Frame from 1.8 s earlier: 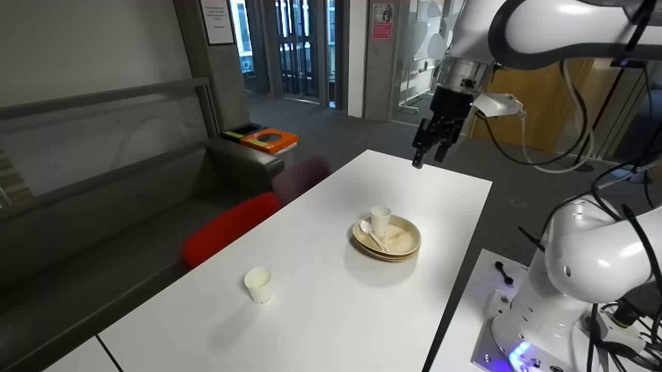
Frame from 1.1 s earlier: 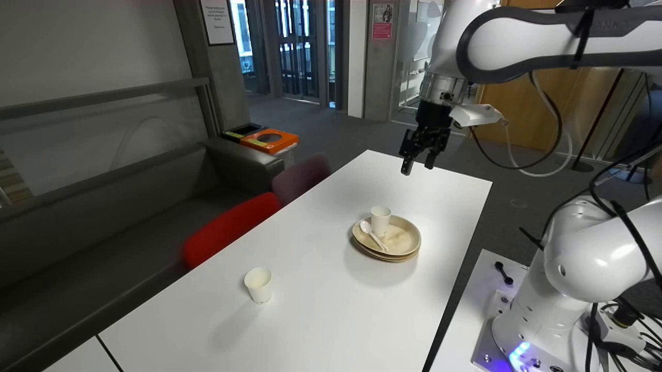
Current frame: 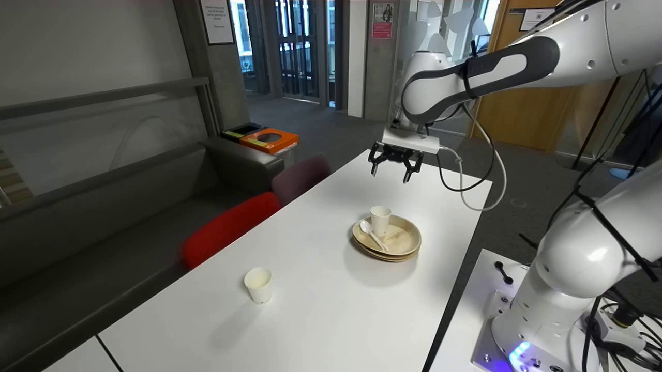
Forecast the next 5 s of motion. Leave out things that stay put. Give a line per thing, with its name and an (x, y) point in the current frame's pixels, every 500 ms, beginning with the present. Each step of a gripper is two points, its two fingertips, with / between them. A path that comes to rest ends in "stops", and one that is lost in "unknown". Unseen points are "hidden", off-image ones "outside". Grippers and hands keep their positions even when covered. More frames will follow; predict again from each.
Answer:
gripper: (403, 182)/(375, 175) (403, 184)/(375, 177) (403, 190)/(376, 184) (401, 194)/(376, 191) (400, 196)/(377, 193) (404, 201)/(380, 198) (405, 205)/(382, 203) (402, 210)/(380, 209) (400, 210)/(378, 209) stops

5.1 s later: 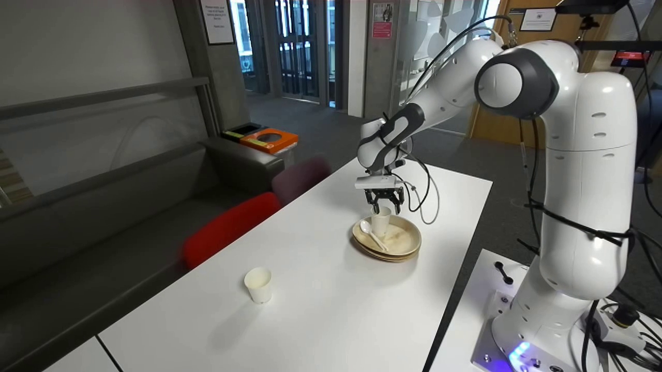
gripper: (397, 213)/(379, 213) (395, 214)/(383, 214) (395, 214)/(383, 214) (393, 213)/(384, 213) (389, 213)/(388, 213) (390, 211)/(385, 211) (389, 211)/(386, 211) (388, 211)/(387, 211) (390, 207)/(390, 207) (384, 203)/(383, 203) (390, 212)/(389, 212)

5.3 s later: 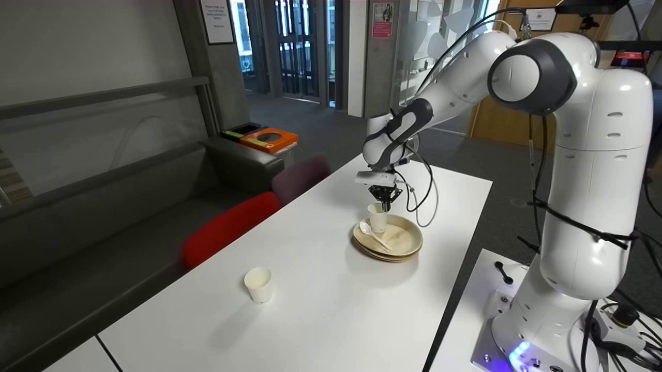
white paper cup: (378, 217) (379, 214) (381, 209) (381, 205) (381, 204) (387, 213) (387, 220) stops
gripper: (387, 210)/(387, 210) (389, 208)/(389, 208) (391, 200)/(391, 200) (394, 203)/(393, 203) (394, 193)/(393, 193) (399, 205)/(399, 205) (397, 212)/(396, 212) (398, 212)/(395, 212) (405, 212)/(389, 211) (406, 209)/(384, 206) (399, 210)/(389, 209)

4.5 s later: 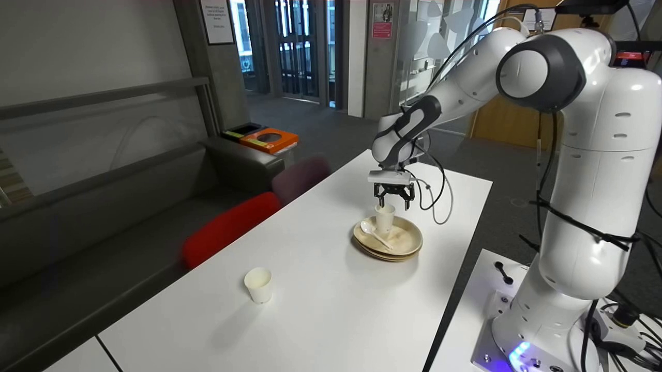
gripper: (406, 209)/(384, 206) (399, 210)/(389, 209) (394, 210)/(393, 210) (401, 211)/(388, 210) (396, 208)/(395, 208) (402, 208)/(392, 206) (402, 208)/(393, 207) (402, 210)/(394, 209) stops

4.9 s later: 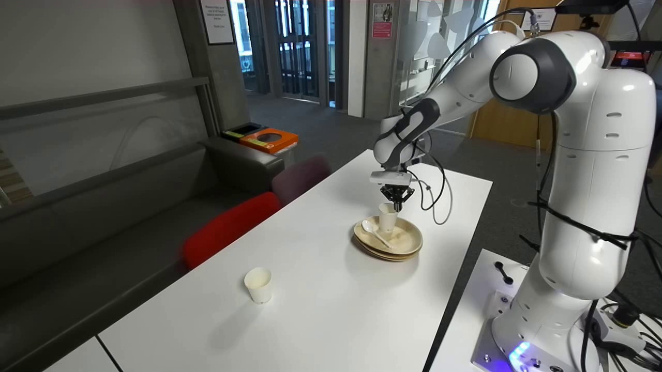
white paper cup: (388, 217) (381, 213) (377, 209) (377, 205) (381, 196) (397, 184) (414, 194) (404, 201) (390, 189) (372, 158) (358, 149)
gripper: (398, 210)/(398, 210) (397, 211)/(397, 211) (384, 204)/(384, 204) (387, 207)/(387, 207) (390, 188)/(390, 188) (414, 174)/(414, 174) (436, 181)/(435, 181) (418, 191)/(418, 191) (398, 180)/(398, 180) (392, 139)/(392, 139) (371, 149)/(370, 149)

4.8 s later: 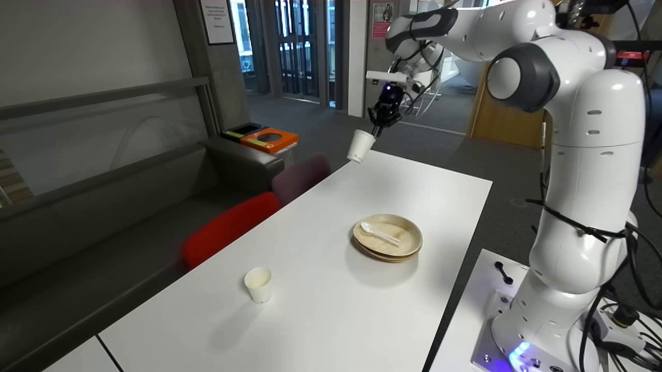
white paper cup: (360, 146) (356, 154) (352, 163) (349, 173) (349, 186) (349, 186) (348, 186) (347, 187) (345, 189) (345, 191) hidden
gripper: (376, 139)/(376, 139) (373, 160)/(373, 160) (364, 161)/(364, 161) (359, 169)/(359, 169) (360, 175)/(360, 175) (371, 176)/(365, 174) (369, 169)/(359, 159) (363, 178)/(358, 163) (361, 183)/(359, 167) (357, 184)/(356, 167) (357, 180)/(356, 163)

